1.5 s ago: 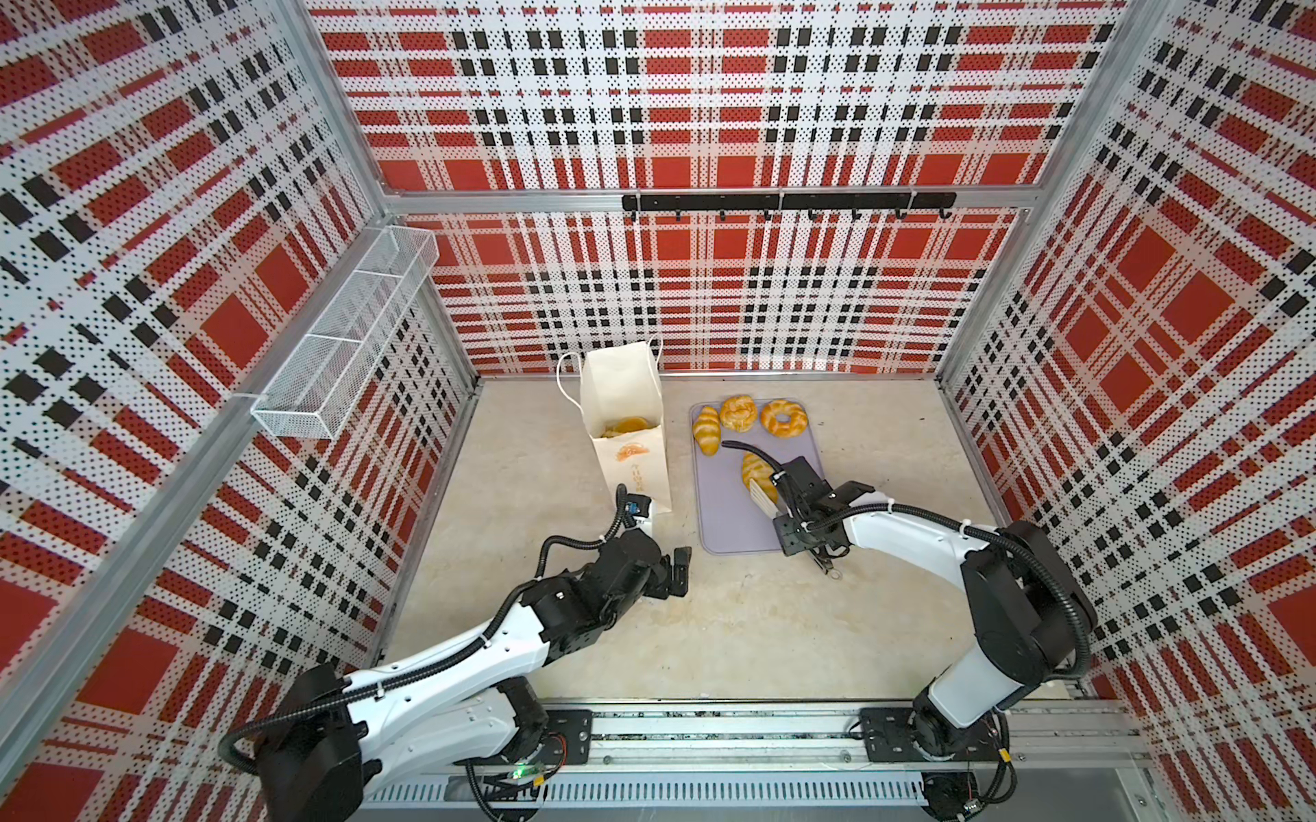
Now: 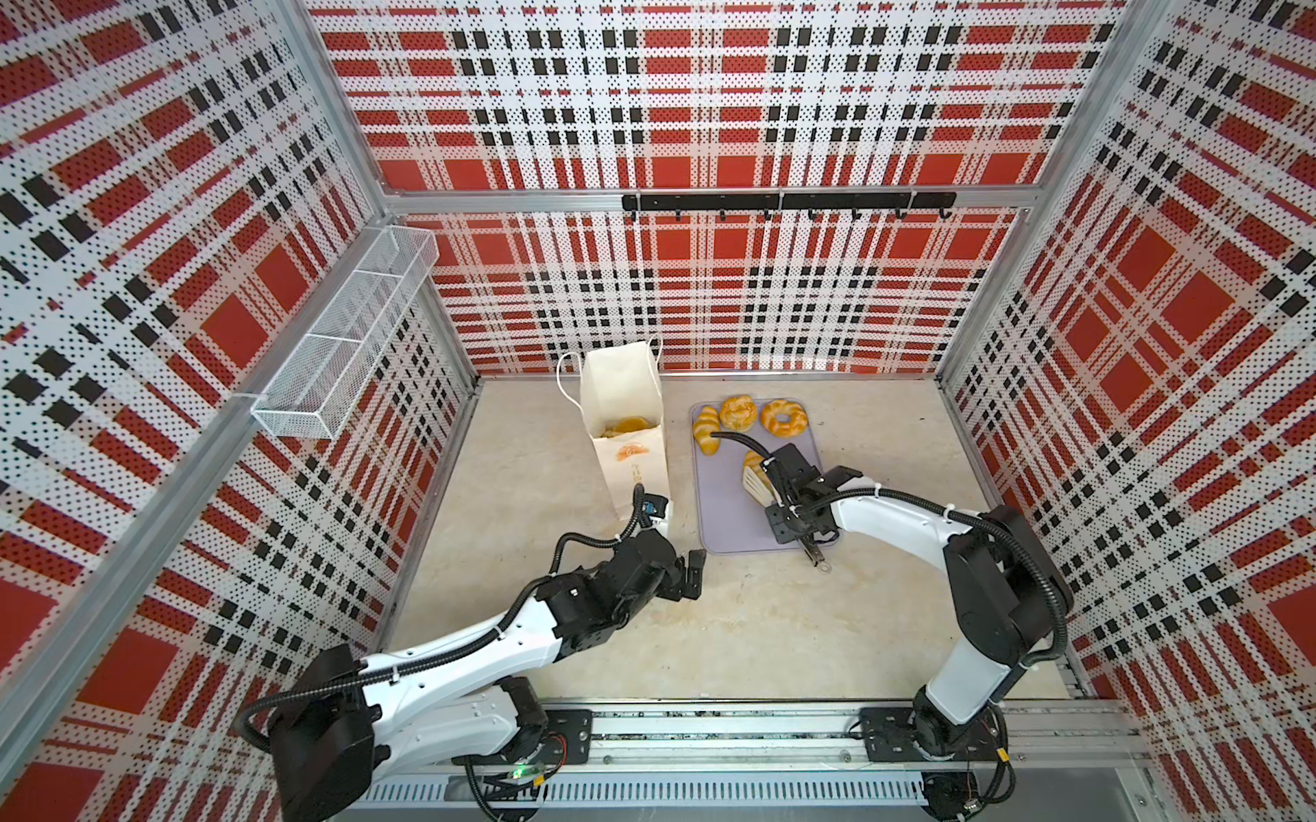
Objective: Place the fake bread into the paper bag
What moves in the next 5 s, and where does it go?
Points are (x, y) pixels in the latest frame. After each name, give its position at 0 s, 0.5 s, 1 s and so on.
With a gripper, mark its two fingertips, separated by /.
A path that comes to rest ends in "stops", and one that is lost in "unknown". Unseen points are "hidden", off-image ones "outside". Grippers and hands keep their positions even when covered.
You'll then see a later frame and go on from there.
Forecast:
long ridged bread loaf: (755, 471) (740, 461) (725, 452) (716, 439) (710, 421) (701, 393) (690, 362) (660, 347) (624, 337) (610, 355) (620, 392)
white-tipped kitchen tongs: (786, 512) (775, 508) (765, 504) (755, 493) (749, 476) (746, 453) (740, 425) (714, 409) (682, 399) (667, 407) (665, 413)
robot's left gripper: (653, 543)/(703, 555) (649, 539)/(701, 551) (640, 536)/(693, 548) (633, 526)/(687, 539) (626, 511)/(681, 524) (615, 499)/(671, 510) (596, 487)/(652, 495) (575, 484)/(632, 486) (567, 487)/(623, 486) (571, 494)/(626, 492) (574, 496)/(628, 495)
robot's right gripper: (781, 527)/(799, 520) (776, 521)/(794, 514) (762, 520)/(781, 511) (749, 508)/(768, 498) (744, 489)/(763, 479) (741, 465)/(760, 453) (730, 436)/(751, 424) (706, 421)/(726, 408) (670, 413)/(689, 399) (654, 426)/(673, 411) (658, 429)/(680, 412)

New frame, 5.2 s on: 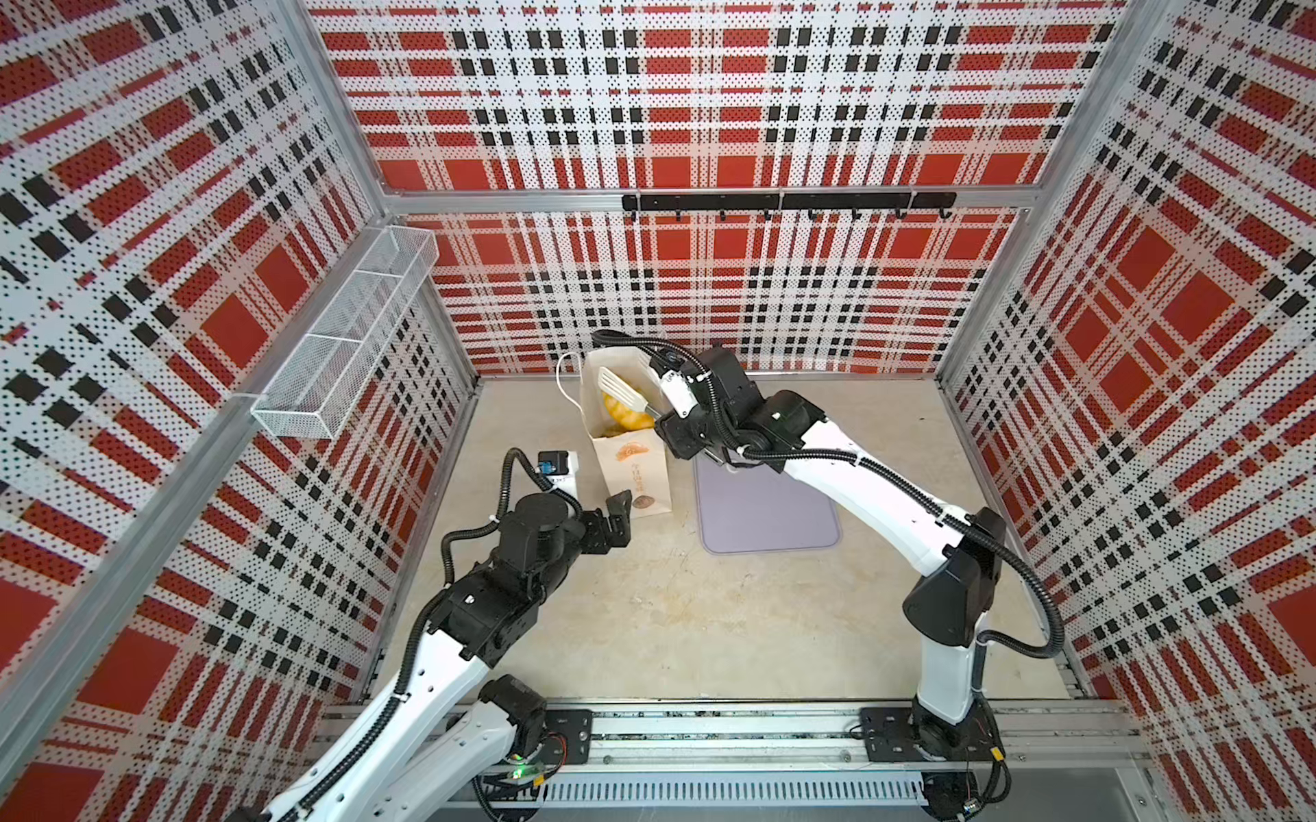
white-tipped kitchen tongs: (666, 413) (680, 420) (727, 433) (769, 462) (771, 479) (762, 486) (754, 480) (746, 472) (742, 468) (741, 470) (749, 480)
robot's left gripper: (574, 496)/(627, 495) (572, 498)/(626, 498) (580, 509)/(635, 512) (609, 529)/(663, 536) (618, 543)/(671, 550) (619, 551)/(671, 557) (625, 553)/(676, 559) (635, 556)/(685, 564) stops
robot's right gripper: (658, 429)/(683, 410) (667, 438)/(692, 418) (718, 447)/(748, 426) (766, 477)/(796, 461) (765, 495)/(794, 482) (756, 506)/(783, 495) (748, 498)/(773, 489) (737, 489)/(762, 481) (731, 481)/(755, 474) (732, 480)/(752, 473) (750, 502)/(767, 494)

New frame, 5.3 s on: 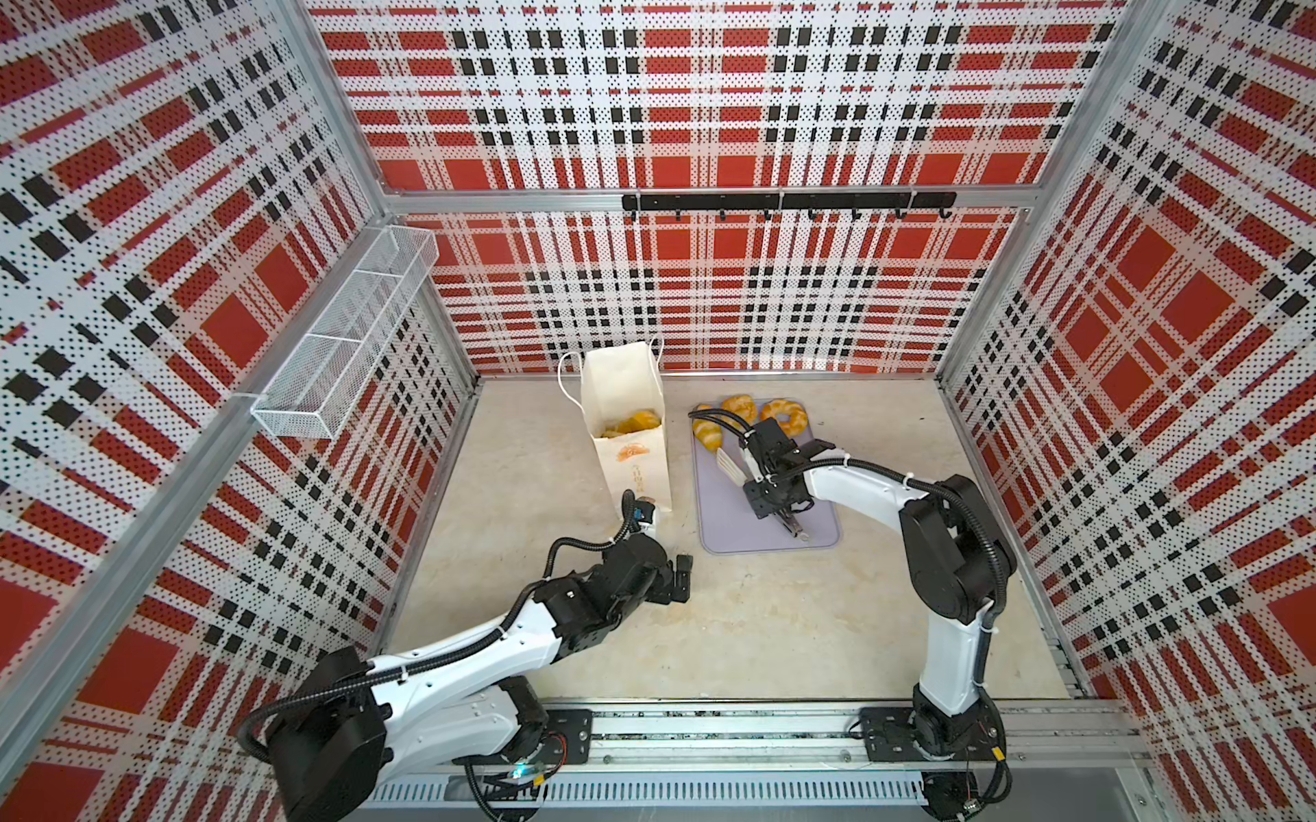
golden croissant: (707, 432) (707, 429) (707, 429) (709, 431) (717, 447) (731, 471) stops
white-tipped kitchen tongs: (759, 489) (744, 471) (738, 462) (744, 470) (760, 492) (782, 518) (782, 520) (778, 512) (773, 505) stops
robot's right gripper: (755, 505)/(775, 495) (740, 487)/(759, 478) (734, 480)/(752, 469) (743, 482)/(754, 475) (760, 503)/(769, 496) (784, 536)/(794, 528) (777, 536)/(794, 524) (773, 533)/(795, 518) (766, 520)/(789, 506) stops

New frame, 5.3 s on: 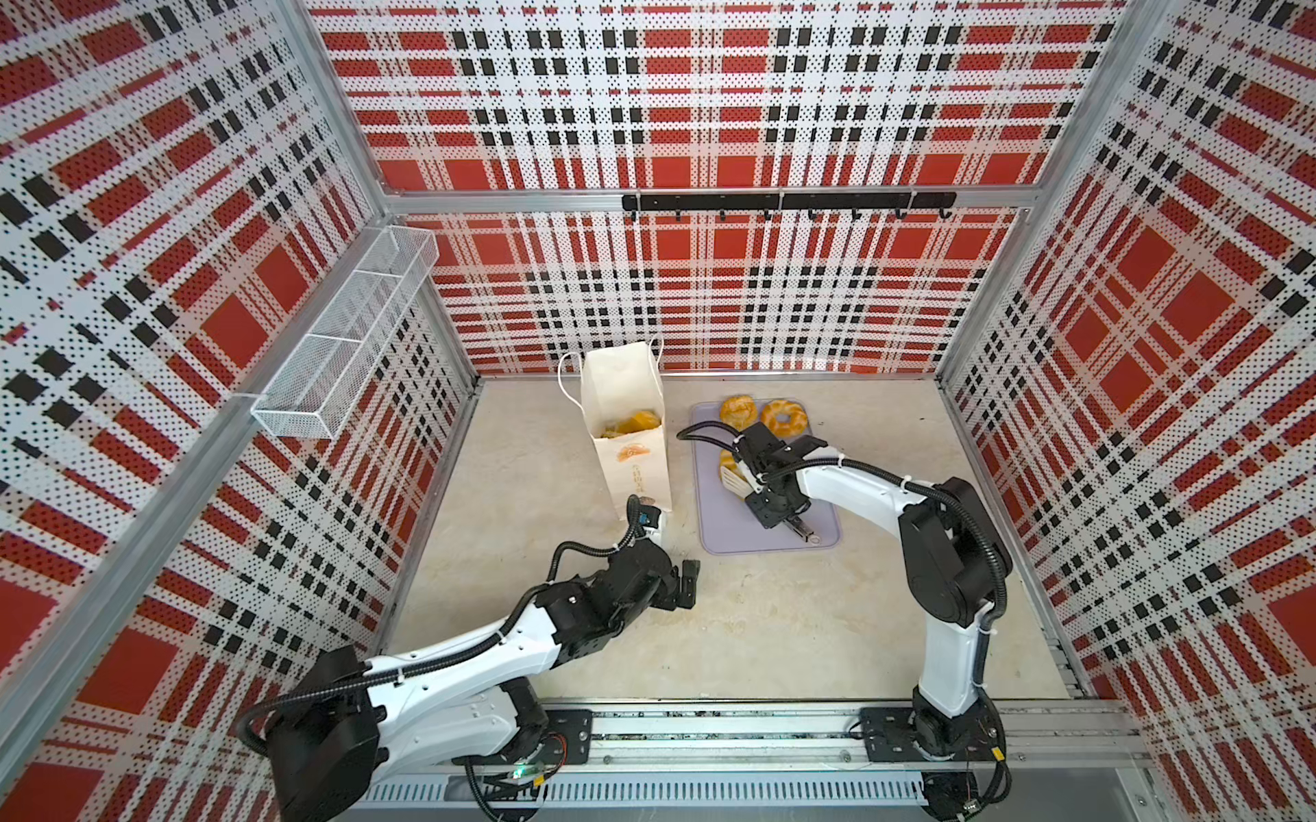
golden croissant: (734, 466) (734, 457) (734, 448) (732, 429) (720, 418) (709, 389) (683, 349) (621, 345) (611, 363) (616, 365) (615, 413)
white-tipped kitchen tongs: (767, 497) (769, 492) (771, 487) (775, 477) (768, 468) (762, 448) (741, 419) (691, 411) (673, 413) stops
robot's left gripper: (647, 557)/(697, 566) (645, 553)/(696, 563) (645, 546)/(696, 557) (646, 534)/(698, 548) (643, 520)/(696, 536) (625, 501)/(681, 516) (607, 488)/(663, 500) (582, 483)/(639, 490) (572, 497)/(629, 501) (582, 506)/(637, 510) (586, 505)/(640, 509)
robot's right gripper: (767, 516)/(780, 506) (766, 512)/(779, 502) (768, 502)/(782, 493) (769, 490)/(785, 480) (762, 486)/(778, 476) (753, 463)/(770, 452) (732, 428)/(749, 416) (679, 425)/(694, 411) (666, 432)/(683, 417) (664, 427)/(683, 409) (663, 429)/(688, 407)

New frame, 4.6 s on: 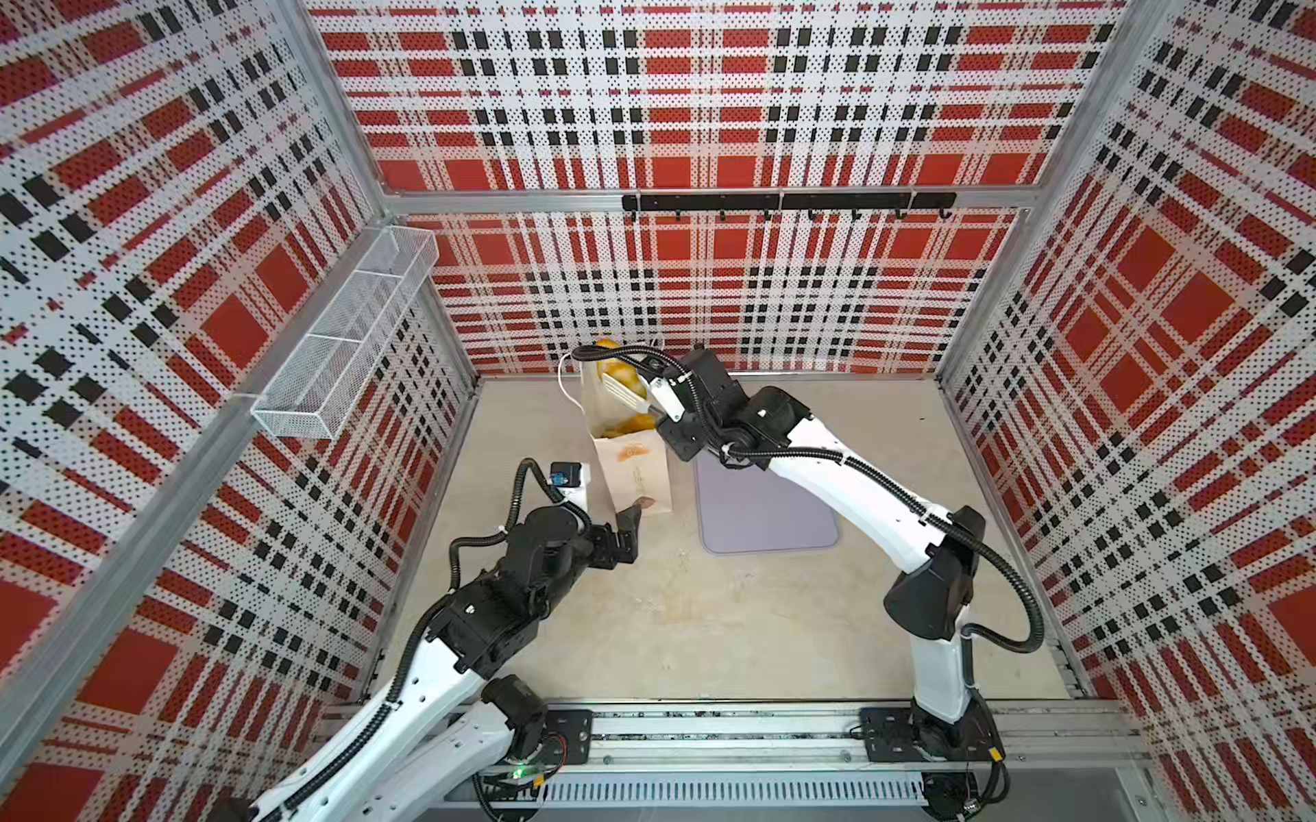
golden croissant: (617, 366) (615, 425) stops
twisted ring bread: hidden hidden hidden hidden hidden (783, 417) (783, 417) (782, 420) (778, 427) (774, 434) (769, 440)
white-tipped kitchen tongs: (666, 411) (666, 413) (695, 419) (724, 432) (777, 442) (801, 449) (817, 452) (808, 449) (803, 457) (799, 466) (796, 473)
robot's left gripper: (583, 505)/(637, 509) (586, 506)/(640, 509) (591, 510)/(645, 515) (603, 510)/(658, 517) (629, 514)/(684, 525) (653, 523)/(705, 536) (668, 531)/(719, 545) stops
robot's right gripper: (665, 428)/(685, 409) (663, 429)/(688, 407) (687, 432)/(713, 409) (715, 444)/(742, 422) (770, 455)/(798, 440) (799, 466)/(826, 454) (814, 470)/(837, 461) (801, 455)/(819, 445) (796, 457)/(813, 445) (795, 465)/(811, 454) (792, 491)/(808, 478)

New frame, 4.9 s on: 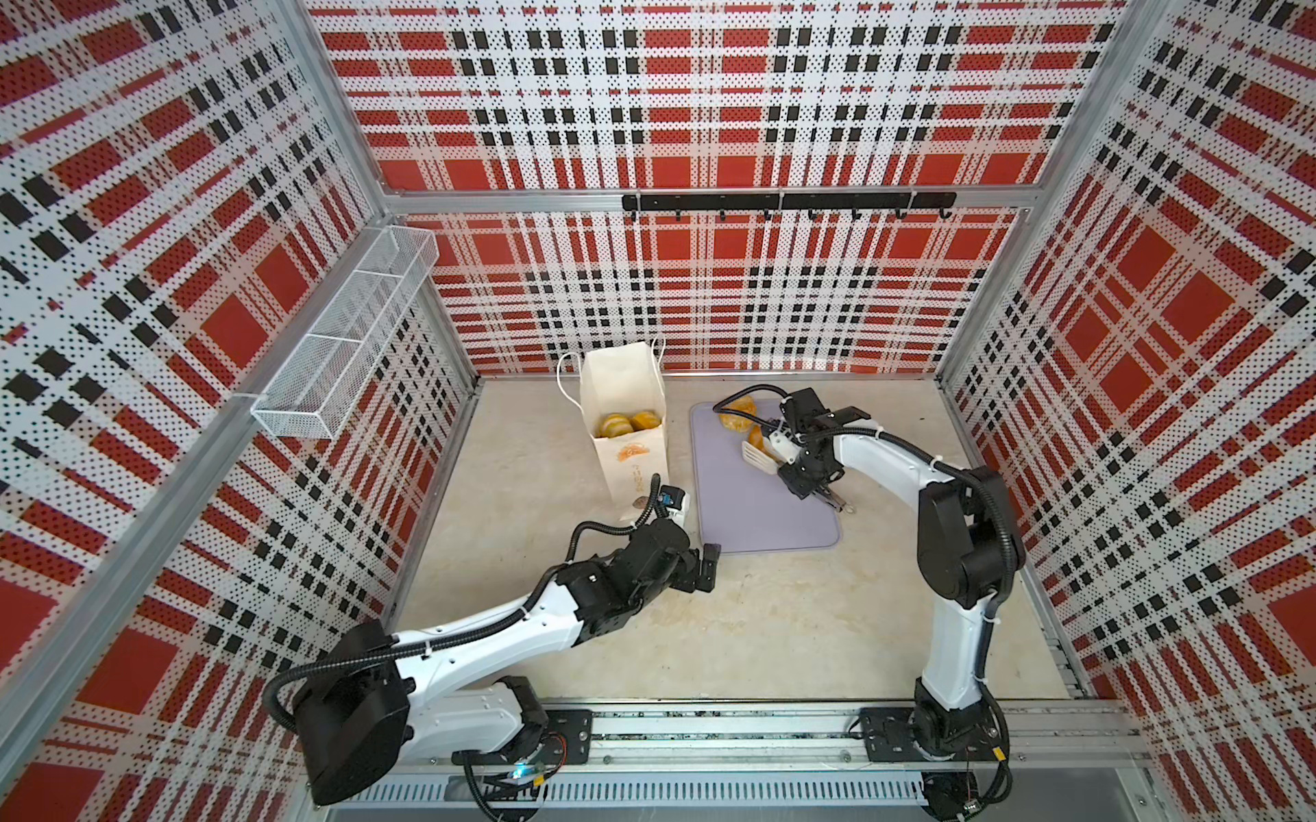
white-tipped kitchen tongs: (794, 473) (804, 473) (823, 453) (813, 442) (812, 445) (806, 462) (811, 460) (811, 458) (804, 456) (805, 459) (810, 468)
robot's left gripper: (668, 537)/(718, 550) (670, 540)/(720, 553) (685, 546)/(735, 563) stops
robot's right gripper: (793, 490)/(809, 477) (803, 490)/(823, 477) (819, 473)/(839, 463) (812, 461)/(829, 452) (814, 462)/(830, 451) (810, 484)/(825, 473) (813, 480)/(830, 468) (811, 481)/(827, 469) (805, 479)/(819, 468) (811, 478)/(818, 473) (815, 487)/(821, 481)

